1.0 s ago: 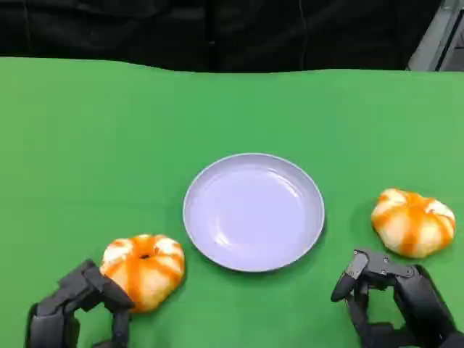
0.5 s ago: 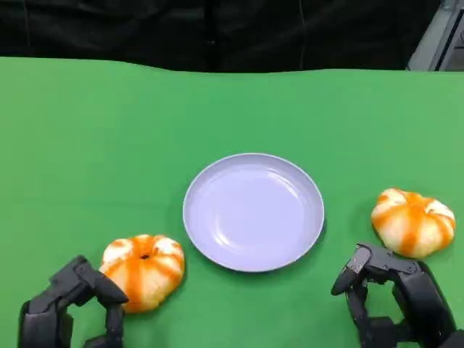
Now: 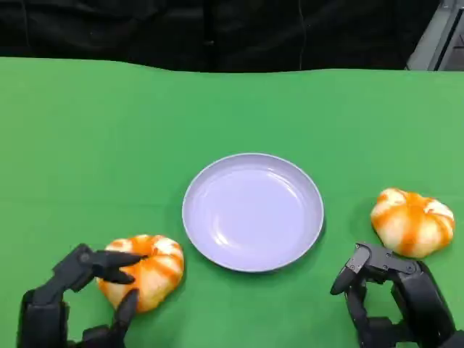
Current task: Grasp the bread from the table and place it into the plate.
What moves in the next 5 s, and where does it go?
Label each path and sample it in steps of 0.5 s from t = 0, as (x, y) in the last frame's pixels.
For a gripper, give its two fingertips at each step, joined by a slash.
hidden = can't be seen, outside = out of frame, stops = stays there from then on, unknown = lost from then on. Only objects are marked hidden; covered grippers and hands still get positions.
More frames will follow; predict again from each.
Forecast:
orange-striped bread bun: (141, 273) (141, 273) (141, 273) (141, 273) (141, 273) (141, 273) (141, 273) (138, 276) (134, 273) (135, 259) (140, 237)
left gripper: (136, 290)/(146, 257) (155, 311)/(146, 227) (160, 316)/(161, 223) (162, 310)/(169, 221) (166, 304)/(172, 224) (168, 302)/(170, 232) (170, 299)/(167, 239) (167, 297)/(167, 256) (162, 296)/(166, 255) (162, 283)/(170, 241) (169, 260)/(179, 217)

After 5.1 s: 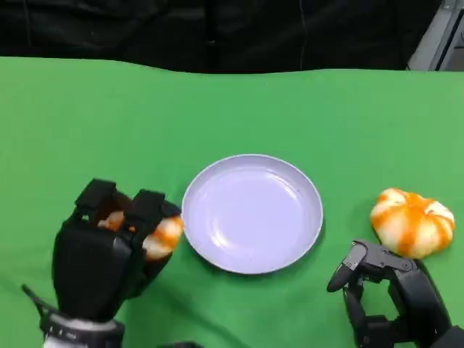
orange-striped bread bun: (141, 232) (168, 209) (194, 200) (213, 192) (218, 197) (223, 203) stops
left gripper: (170, 255)/(181, 212) (195, 231)/(206, 192) (219, 221)/(230, 185) (235, 217)/(247, 173) (241, 227)/(251, 165) (247, 238)/(255, 156) (231, 255)/(236, 174) (210, 273)/(211, 199) (188, 292)/(186, 223) (148, 290)/(169, 280) (134, 306)/(157, 305)
right gripper: (347, 286)/(328, 291) (347, 286)/(328, 290) (346, 287)/(326, 292) (345, 289)/(326, 294) (345, 289)/(325, 294) (344, 289)/(324, 294) (345, 289)/(325, 294) (345, 289)/(325, 294) (345, 290)/(326, 294) (346, 292)/(327, 297) (350, 297)/(331, 302)

